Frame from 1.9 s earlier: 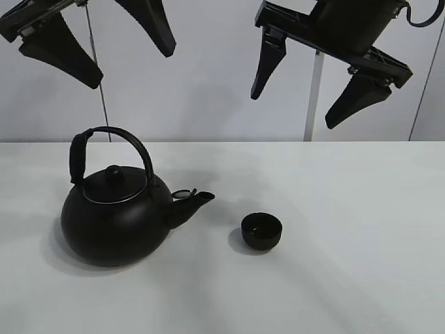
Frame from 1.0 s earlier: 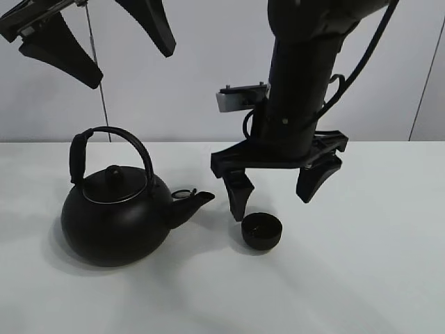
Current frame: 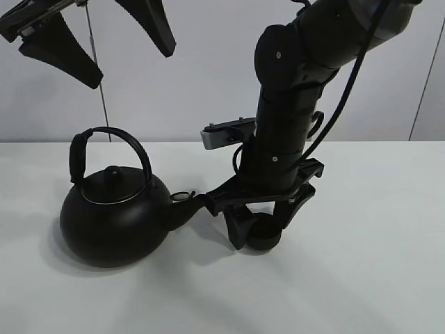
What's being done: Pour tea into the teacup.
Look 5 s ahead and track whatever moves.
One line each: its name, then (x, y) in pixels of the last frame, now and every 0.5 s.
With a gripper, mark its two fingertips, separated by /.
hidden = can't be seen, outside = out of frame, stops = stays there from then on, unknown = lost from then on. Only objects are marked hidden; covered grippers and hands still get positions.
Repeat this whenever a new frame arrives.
small black teacup: (261, 232) (265, 231) (254, 198) (237, 210) (246, 211) (265, 213) (244, 240) (240, 247) (239, 251) (239, 255) (239, 257)
right gripper: (238, 247)/(280, 228) (247, 244)/(276, 230) (234, 212)/(261, 200) (218, 227)/(244, 212) (227, 228)/(253, 212) (243, 230)/(272, 213) (224, 260)/(251, 236) (221, 268)/(247, 243) (221, 271)/(247, 247) (220, 276)/(247, 248) (216, 275)/(252, 239)

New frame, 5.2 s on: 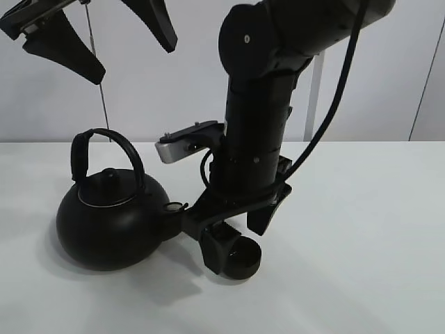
left gripper: (100, 80)/(172, 49) (100, 80)/(172, 49) (100, 80)/(172, 49) (100, 80)/(172, 49) (100, 80)/(172, 49) (100, 80)/(172, 49) (100, 80)/(172, 49) (100, 79)/(171, 49) (96, 85)/(143, 64) (85, 99)/(86, 92) (73, 140)/(75, 136)
right gripper: (214, 271)/(256, 233) (278, 209)/(328, 189) (280, 175)/(339, 178) (271, 135)/(334, 145) (275, 112)/(340, 127) (284, 92)/(349, 109) (283, 88)/(348, 106) (279, 81)/(343, 98) (273, 63)/(334, 81) (267, 37)/(323, 57) (265, 26)/(319, 48)

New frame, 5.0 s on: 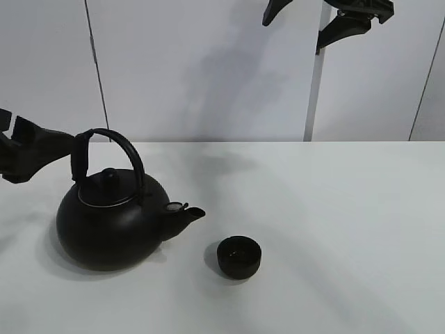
black teapot: (116, 211) (116, 211) (116, 211) (116, 211) (116, 211) (116, 211) (116, 211) (116, 209) (131, 192) (143, 182) (147, 185)
left gripper: (72, 144)/(75, 141) (90, 161)/(80, 154) (102, 155)/(93, 149) (103, 153)/(101, 143) (89, 168)/(108, 147) (90, 172)/(107, 150) (93, 177)/(109, 155) (96, 178)/(106, 155) (114, 162)/(119, 139) (129, 153)/(133, 130) (135, 158)/(139, 131)

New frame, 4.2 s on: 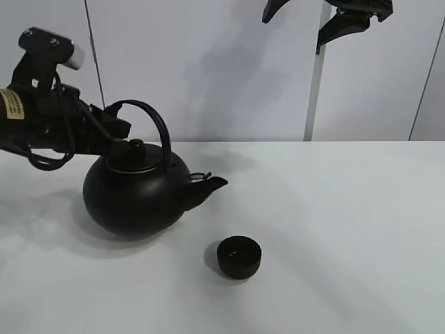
black teapot: (141, 180) (145, 183) (148, 187) (151, 189) (152, 190) (155, 190) (159, 185) (158, 188) (157, 189) (156, 190) (150, 183)
left gripper: (126, 150)/(129, 129) (132, 155)/(135, 131) (137, 160)/(142, 132) (142, 164)/(147, 133) (144, 165)/(149, 134) (147, 165)/(153, 133) (152, 161)/(158, 128) (152, 167)/(160, 130) (152, 170)/(161, 131) (151, 171)/(161, 131) (145, 162)/(147, 127)

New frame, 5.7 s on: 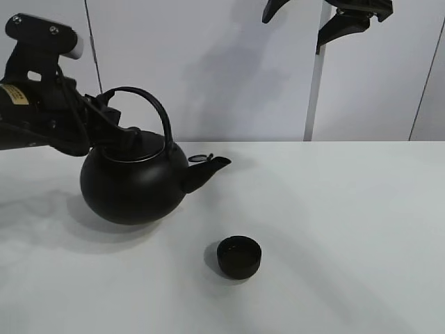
black teapot: (139, 168) (118, 193) (126, 199) (127, 205) (126, 211) (125, 216) stops
left gripper: (132, 140)/(119, 118) (112, 167)/(96, 140) (117, 178)/(104, 146) (119, 183)/(106, 151) (116, 189)/(106, 157) (110, 186)/(107, 154) (106, 189)/(110, 160) (102, 182)/(105, 160) (97, 162)/(94, 148) (90, 138)/(84, 134) (6, 43)/(90, 29)

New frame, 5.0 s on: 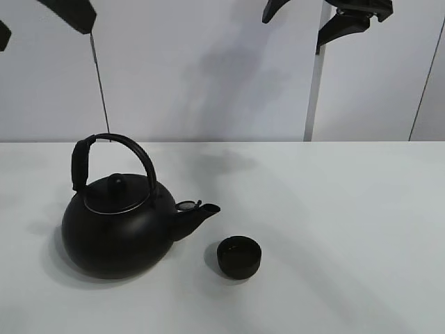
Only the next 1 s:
left gripper: (6, 43)/(90, 29) (86, 42)/(163, 23) (99, 68)/(174, 52)
right gripper: (265, 22)/(319, 45) (254, 38)/(310, 69) (252, 56)/(312, 88)

